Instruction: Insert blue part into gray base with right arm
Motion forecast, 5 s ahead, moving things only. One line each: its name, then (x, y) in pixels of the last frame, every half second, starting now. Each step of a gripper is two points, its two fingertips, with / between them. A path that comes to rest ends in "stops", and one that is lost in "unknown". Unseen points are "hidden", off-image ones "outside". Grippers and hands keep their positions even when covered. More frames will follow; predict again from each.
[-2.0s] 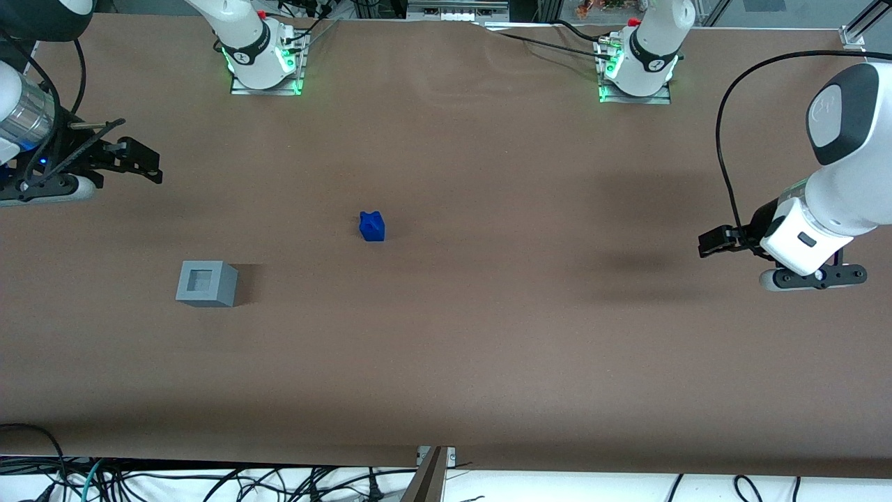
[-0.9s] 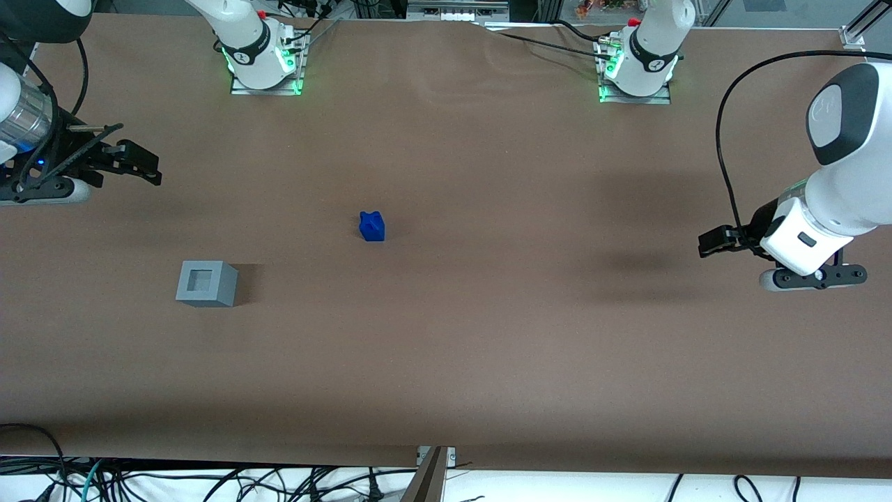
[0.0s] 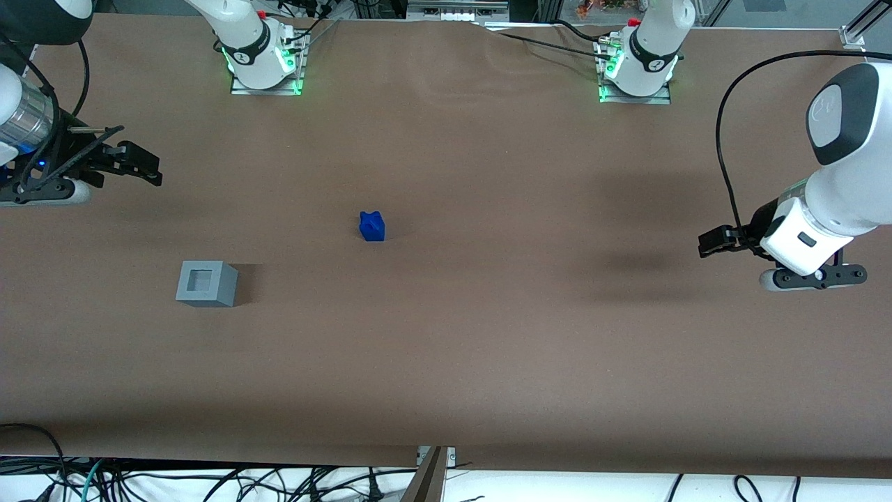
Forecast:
blue part: (372, 226) (372, 226) (372, 226) (372, 226) (372, 226) (372, 226) (372, 226) (372, 226) (369, 229) (343, 233) (290, 244)
gripper: (105, 184)/(158, 182) (111, 183)/(164, 180) (194, 187)/(244, 185) (308, 213)/(351, 213) (339, 226)/(377, 225) (349, 228)/(386, 228) (355, 224)/(391, 226) (355, 225)/(390, 226) (362, 228)/(381, 229) (330, 227)/(352, 228) (247, 243)/(271, 243)

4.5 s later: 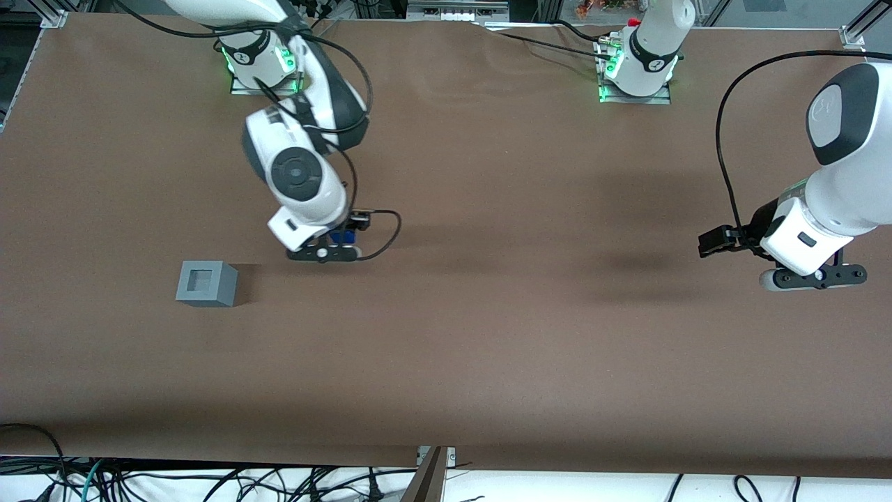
blue part: (343, 233) (289, 244) (235, 255) (196, 270) (191, 282) stops
gripper: (329, 228)/(351, 228) (245, 243)/(269, 243) (198, 246)/(222, 245) (176, 274)/(199, 273) stops

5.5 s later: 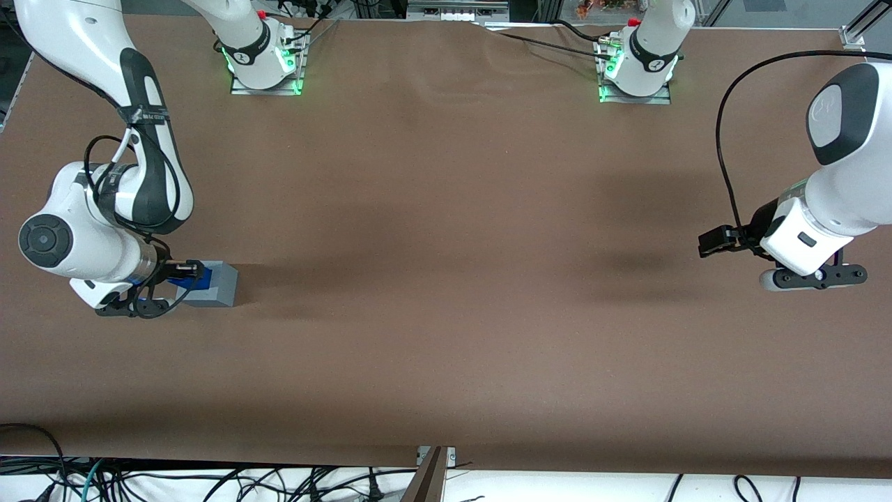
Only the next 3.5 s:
gripper: (178, 276)/(200, 276) (179, 277)/(201, 276) (180, 278)/(201, 277) (170, 278)/(207, 276) (158, 276)/(200, 274) (119, 230)/(166, 226) (58, 213)/(117, 209) (79, 226)/(137, 221)

